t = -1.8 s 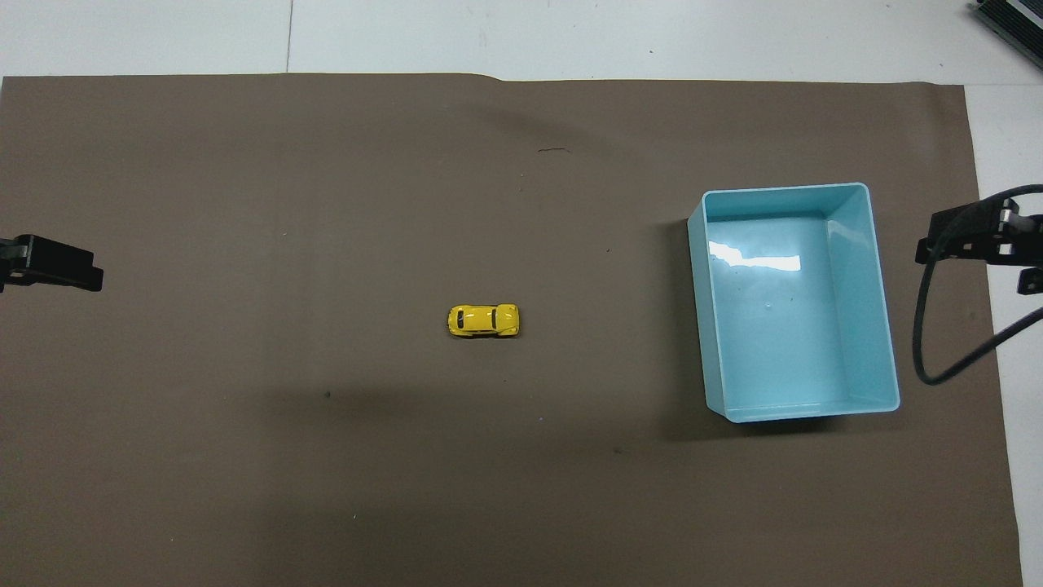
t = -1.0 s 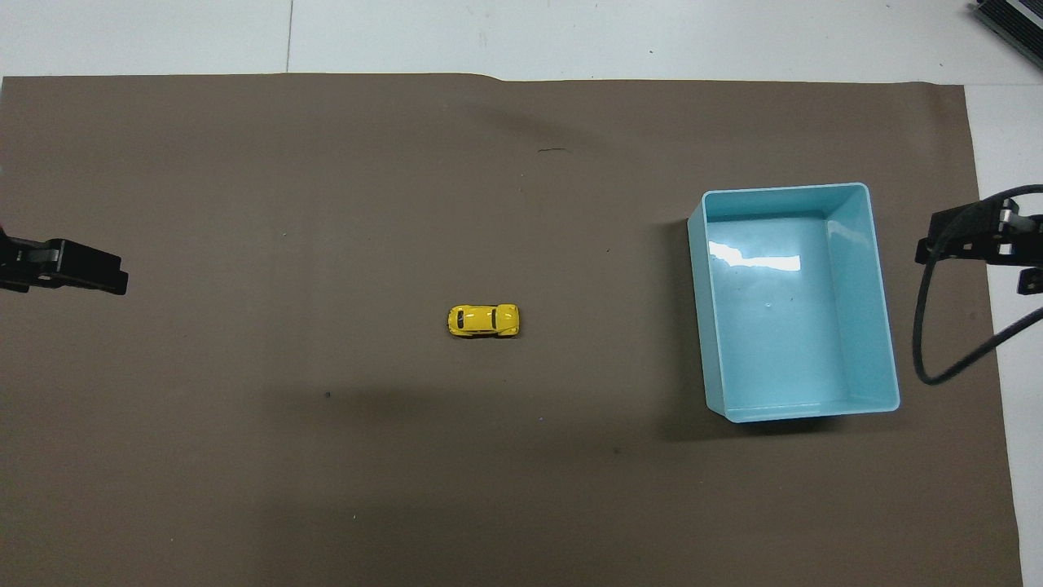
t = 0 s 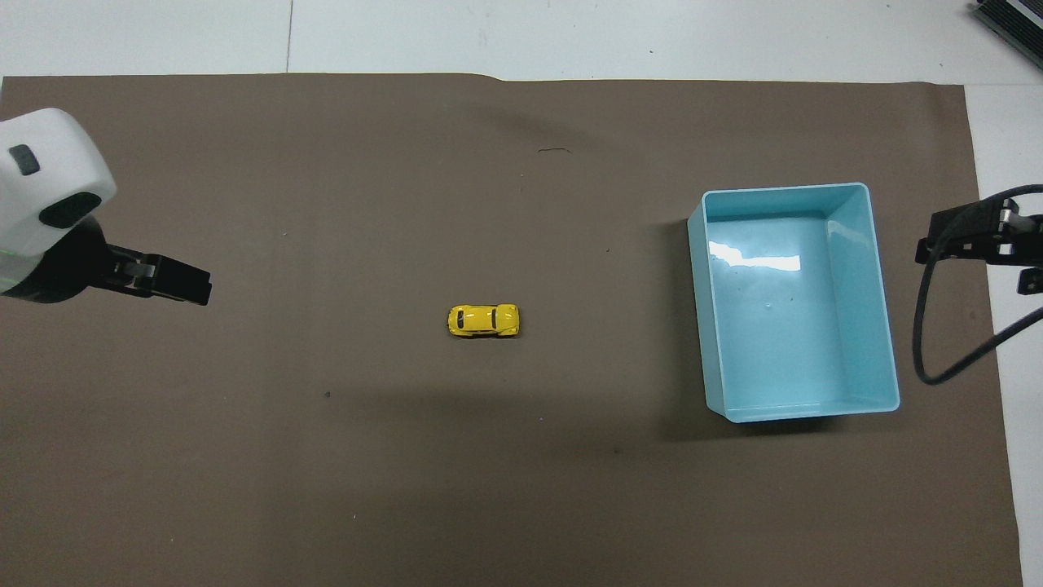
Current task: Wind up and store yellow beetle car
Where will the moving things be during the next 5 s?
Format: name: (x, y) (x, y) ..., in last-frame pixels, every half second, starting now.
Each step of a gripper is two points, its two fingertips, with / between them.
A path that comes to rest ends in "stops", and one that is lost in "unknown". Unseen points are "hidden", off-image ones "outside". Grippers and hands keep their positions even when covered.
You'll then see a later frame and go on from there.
yellow beetle toy car: (484, 321) (484, 321) (484, 321) (484, 321) (484, 321) (484, 321) (484, 321) (484, 321) (481, 321) (451, 320) (408, 319)
robot's left gripper: (260, 318)/(185, 275) (307, 311)/(268, 242) (396, 315)/(383, 246) (471, 342)/(464, 280) (477, 355)/(471, 297) (482, 355)/(476, 301) (481, 336)/(479, 309) (481, 335)/(479, 311) (469, 334)/(467, 310) (436, 333)/(433, 309) (391, 327)/(390, 303)

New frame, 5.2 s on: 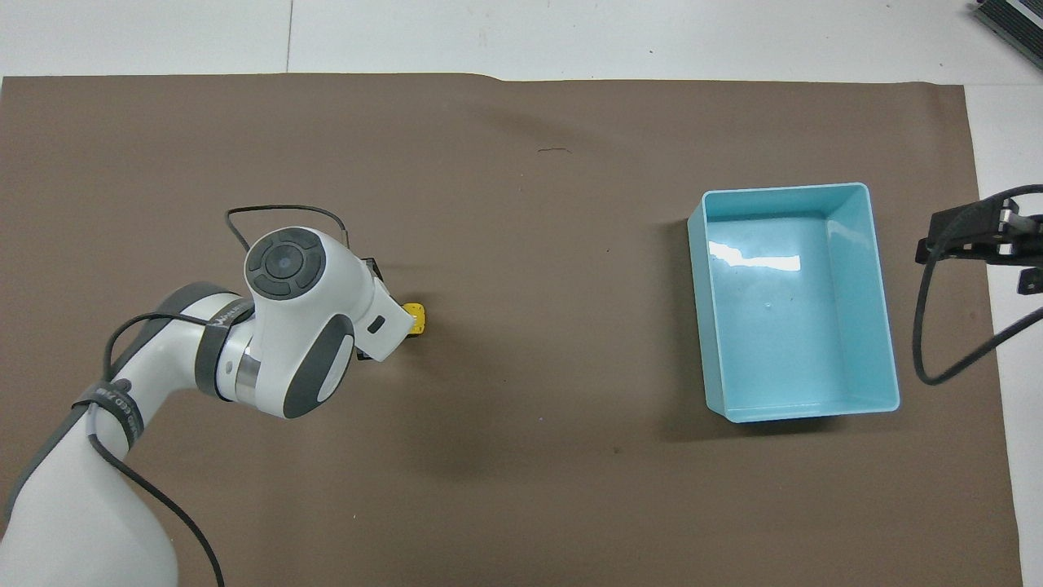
yellow beetle toy car: (389, 318) (375, 318) (511, 321) (653, 320) (658, 320) stops
robot's left gripper: (368, 323)/(367, 299) (342, 317)/(337, 258) (274, 269)/(241, 210) (192, 229)/(119, 197) (138, 229)/(49, 221) (117, 258)/(23, 250) stops
robot's right gripper: (1023, 282)/(927, 253) (1023, 282)/(927, 253) (1023, 282)/(927, 253) (1023, 282)/(927, 253) (1023, 282)/(927, 253) (1023, 282)/(927, 253) (1023, 288)/(927, 259) (962, 295)/(869, 318) (802, 253)/(762, 326) (704, 244)/(694, 312) (670, 275)/(666, 338)

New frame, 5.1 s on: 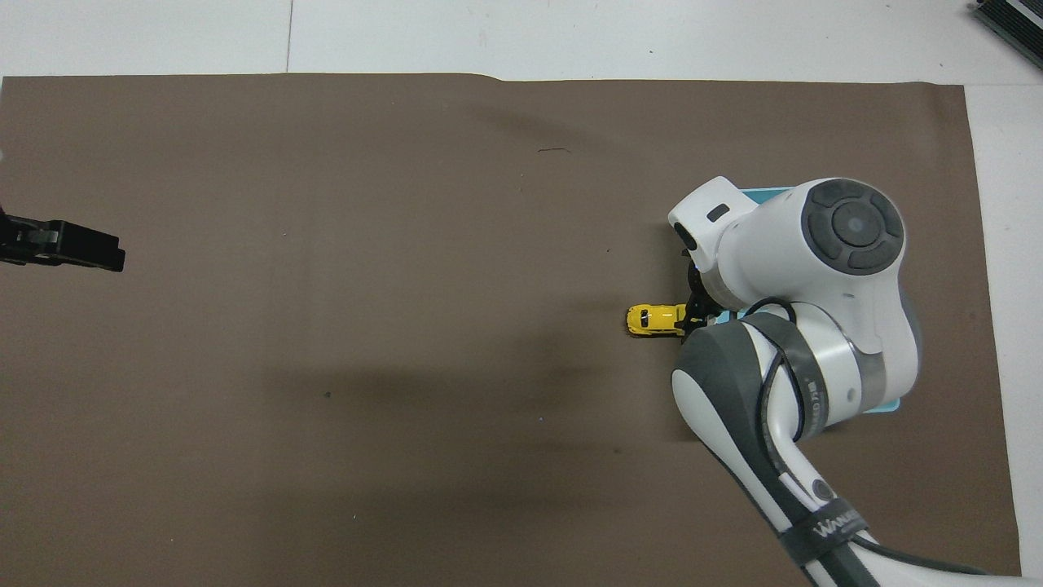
yellow beetle toy car: (663, 320) (663, 320) (663, 320) (663, 324) (664, 309) (665, 284) (706, 275) (767, 287) (776, 295) (774, 306) (766, 313)
robot's right gripper: (667, 281)/(663, 344) (664, 294)/(665, 354) (663, 297)/(664, 351) (662, 310)/(662, 337) (646, 287)/(645, 314) (659, 266)/(658, 296) (722, 258)/(722, 289) (782, 280)/(785, 310) (769, 289)/(773, 317) (764, 298)/(767, 324) (770, 279)/(776, 336)

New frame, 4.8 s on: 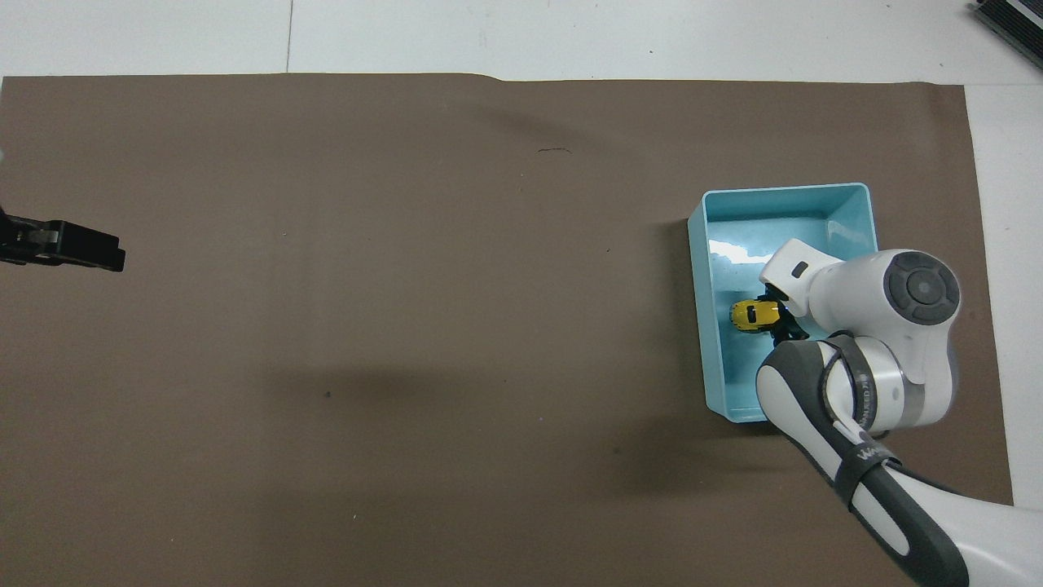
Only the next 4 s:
robot's right gripper: (764, 288)/(769, 330) (787, 261)/(788, 324) (846, 244)/(818, 310) (908, 278)/(828, 294) (937, 289)/(849, 265) (952, 283)/(864, 257) (955, 279)/(864, 253) (967, 279)/(877, 252) (968, 279)/(878, 252)

